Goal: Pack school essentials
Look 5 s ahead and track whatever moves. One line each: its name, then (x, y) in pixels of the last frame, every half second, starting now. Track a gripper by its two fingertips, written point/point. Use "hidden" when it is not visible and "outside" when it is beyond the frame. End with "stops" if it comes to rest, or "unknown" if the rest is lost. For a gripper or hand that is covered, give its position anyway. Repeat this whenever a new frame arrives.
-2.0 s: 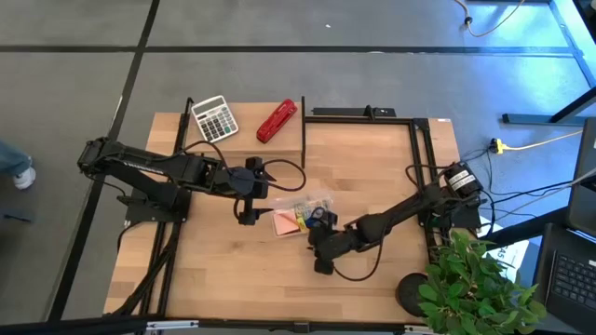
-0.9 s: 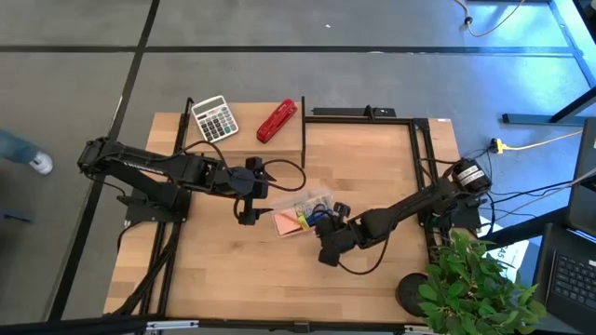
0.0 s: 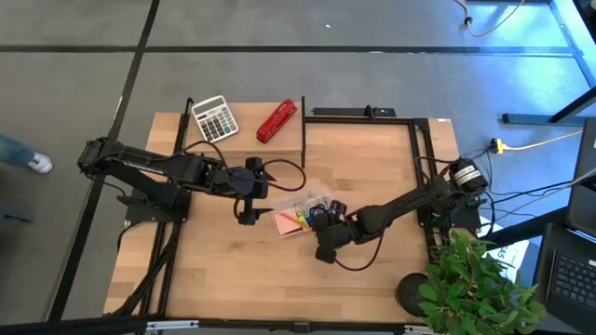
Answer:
robot's right gripper: (315, 235)/(318, 226) (313, 239)/(316, 230) (313, 234)/(315, 230) (314, 232)/(315, 230) (315, 225)/(315, 223) (314, 216)/(313, 214) (314, 215)/(313, 212) (313, 212)/(311, 206) (321, 229)/(319, 222) (308, 212)/(307, 205) (299, 188)/(299, 181)

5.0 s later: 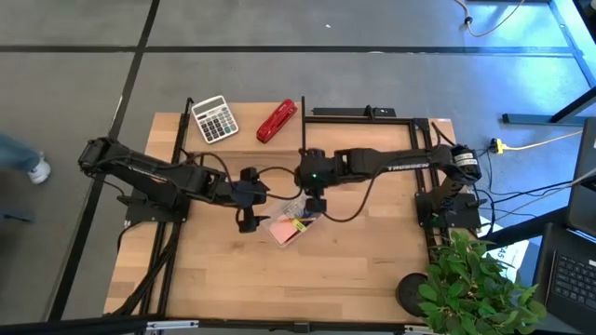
robot's left gripper: (270, 191)/(270, 217) (270, 195)/(271, 220) (270, 195)/(271, 220) (271, 195)/(272, 220) (283, 214)/(280, 239) (285, 219)/(282, 243) (284, 218)/(282, 242) (284, 218)/(282, 242) (281, 215)/(279, 239) (277, 204)/(274, 231) (276, 189)/(274, 218)
robot's right gripper: (299, 188)/(299, 181) (308, 203)/(307, 197) (315, 216)/(315, 209) (315, 218)/(315, 212) (313, 218)/(314, 212) (313, 218)/(313, 212) (313, 225)/(312, 218) (319, 226)/(318, 220) (318, 220)/(317, 214) (324, 210)/(323, 203) (337, 191)/(337, 187)

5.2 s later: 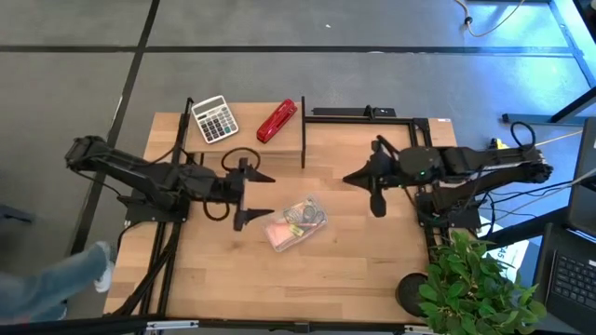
robot's left gripper: (276, 183)/(275, 211) (252, 172)/(248, 201) (220, 158)/(217, 185) (215, 163)/(210, 188) (223, 168)/(220, 193) (233, 176)/(232, 200) (235, 178)/(235, 203) (235, 179)/(235, 203) (234, 173)/(236, 196) (235, 181)/(236, 190) (236, 183)/(236, 188)
robot's right gripper: (342, 182)/(343, 180) (358, 173)/(358, 173) (385, 175)/(384, 175) (397, 178)/(397, 178) (392, 184)/(392, 184) (377, 193)/(377, 193) stops

